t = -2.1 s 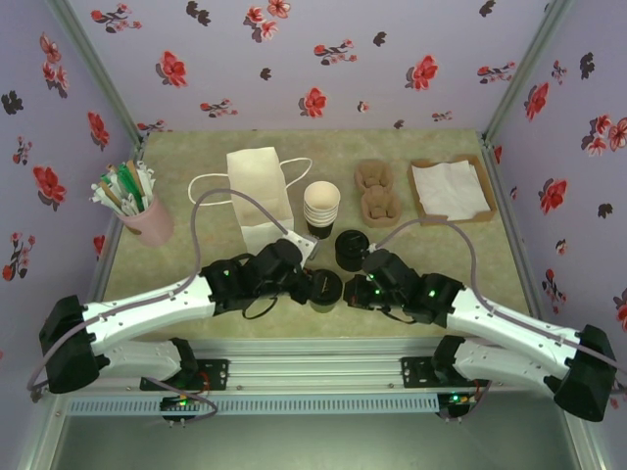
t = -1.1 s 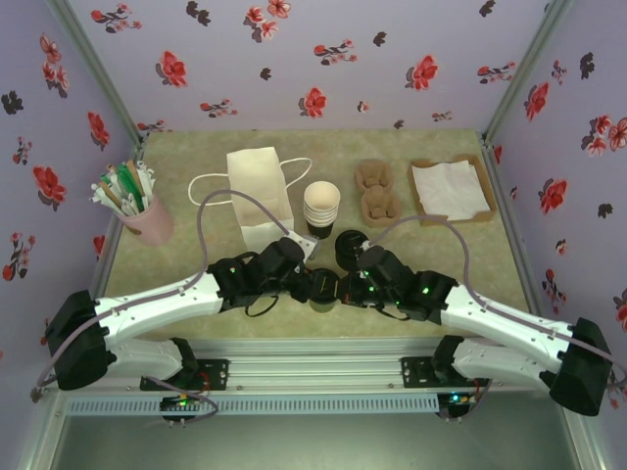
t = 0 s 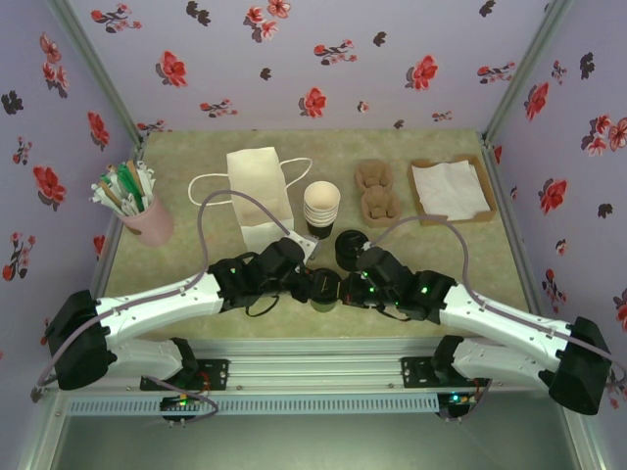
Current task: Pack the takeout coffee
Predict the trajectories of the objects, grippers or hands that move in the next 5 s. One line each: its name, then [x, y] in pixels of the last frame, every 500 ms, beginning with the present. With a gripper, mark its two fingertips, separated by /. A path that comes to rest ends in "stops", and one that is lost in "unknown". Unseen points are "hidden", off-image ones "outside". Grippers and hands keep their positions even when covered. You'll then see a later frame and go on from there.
robot's left gripper: [313, 276]/[322, 280] [313, 275]/[322, 279] [312, 274]/[322, 278] [306, 270]/[323, 277] [275, 252]/[305, 269] [242, 273]/[274, 286] [267, 300]/[281, 303] [291, 296]/[302, 298] [304, 293]/[315, 296] [311, 296]/[322, 299] [302, 297]/[321, 304]
robot's right gripper: [340, 291]/[341, 291] [339, 292]/[339, 293] [337, 291]/[337, 291] [347, 281]/[353, 282] [356, 272]/[386, 273] [358, 273]/[394, 273] [357, 260]/[395, 264] [368, 248]/[407, 256] stops

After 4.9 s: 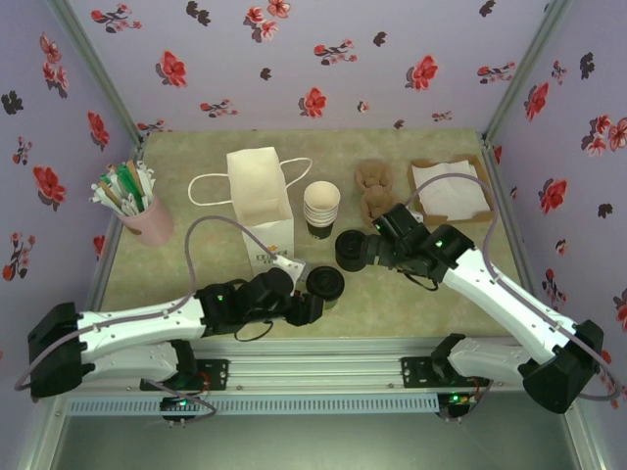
brown pulp cup carrier: [377, 193] [377, 193] [377, 193] [377, 193] [377, 193] [377, 193] [377, 193] [377, 193] [378, 197] [378, 201] [380, 206]
robot's left gripper: [308, 299]/[323, 304] [292, 266]/[323, 284] [316, 209]/[350, 232] [331, 156]/[364, 176] [339, 149]/[369, 168] [340, 151]/[370, 170] [340, 152]/[370, 171] [341, 152]/[370, 171] [342, 153]/[371, 172] stops
robot's right gripper: [372, 252]/[410, 260] [368, 232]/[405, 235] [377, 202]/[400, 204] [376, 186]/[395, 187] [373, 184]/[390, 185] [371, 189]/[387, 189] [370, 189]/[384, 189] [371, 189]/[383, 189] [371, 189]/[382, 189] [373, 196]/[383, 196] [375, 201]/[385, 201]

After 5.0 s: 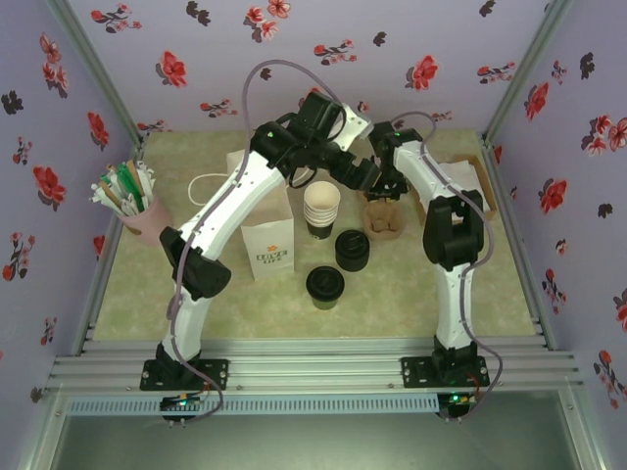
brown pulp cup carrier: [380, 206] [385, 214] [389, 226] [389, 227] [390, 228] [397, 234] [404, 242] stops
robot's left gripper: [345, 156]/[373, 175] [345, 157]/[373, 174] [346, 162]/[374, 180] [358, 173]/[385, 193] [362, 215]/[379, 223] [362, 218]/[376, 222] [370, 222]/[383, 224] [377, 220]/[389, 218] [381, 222]/[392, 218] stops
robot's right gripper: [375, 201]/[385, 201] [379, 208]/[390, 208] [380, 218]/[397, 218] [380, 221]/[396, 220] [381, 223]/[395, 223] [388, 229]/[400, 228] [399, 240]/[412, 241] stops

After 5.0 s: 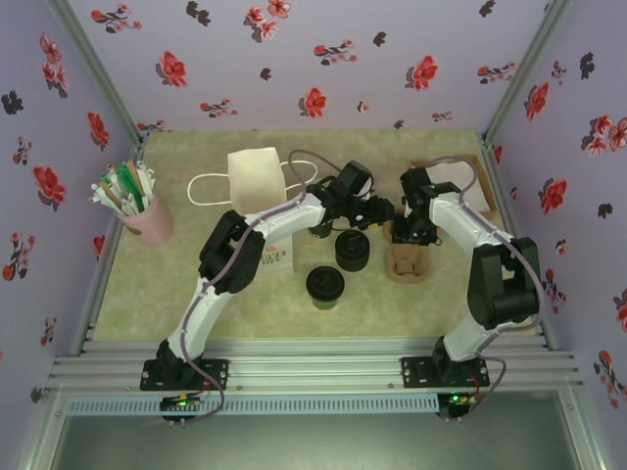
robot's left gripper: [382, 223]/[393, 218] [381, 218]/[389, 215] [380, 220]/[386, 218] [382, 223]/[389, 221] [384, 225]/[391, 223] [384, 224]/[393, 222] [376, 249]/[381, 249] [375, 254]/[380, 254] [382, 260]/[387, 260] [385, 272]/[392, 272] [386, 273]/[392, 273]

